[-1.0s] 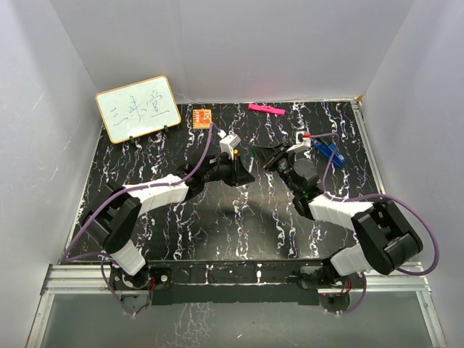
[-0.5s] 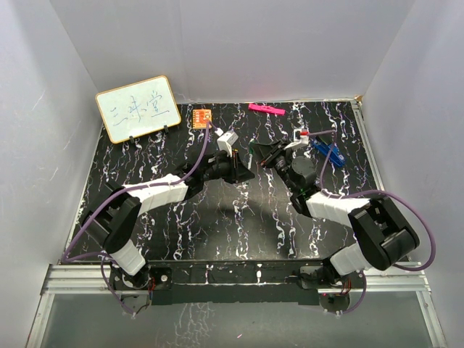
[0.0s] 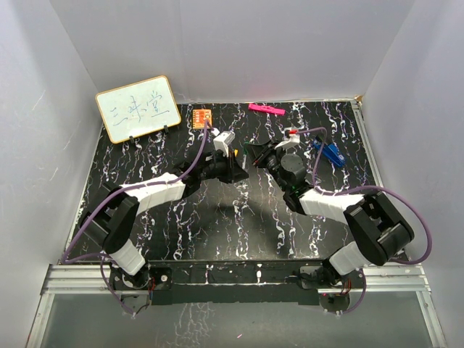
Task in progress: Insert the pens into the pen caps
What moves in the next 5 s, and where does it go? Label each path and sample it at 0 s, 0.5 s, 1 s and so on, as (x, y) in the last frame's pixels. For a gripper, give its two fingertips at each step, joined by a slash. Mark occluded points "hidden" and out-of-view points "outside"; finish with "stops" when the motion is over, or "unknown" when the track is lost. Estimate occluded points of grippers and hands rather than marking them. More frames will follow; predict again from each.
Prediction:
white marker with green cap: (244, 161) (239, 144) (242, 151) (244, 157) (244, 162) (244, 165) stops
robot's left gripper: (246, 172)/(247, 173) (242, 159)/(243, 159) (244, 165)/(245, 166) (244, 169)/(245, 169) (240, 173)/(241, 174) (238, 174)/(243, 175) (239, 172)/(244, 173) (208, 137)/(216, 137) (122, 136)/(146, 125) (128, 137)/(152, 128) (128, 137)/(152, 128)
robot's right gripper: (245, 146)/(246, 146) (240, 146)/(248, 147) (267, 125)/(280, 128) (267, 129)/(281, 133) (265, 132)/(279, 136) (264, 134)/(277, 138) (263, 134)/(277, 138) (295, 124)/(314, 134) (337, 121)/(357, 139) (341, 128)/(362, 147) (341, 128)/(361, 147)

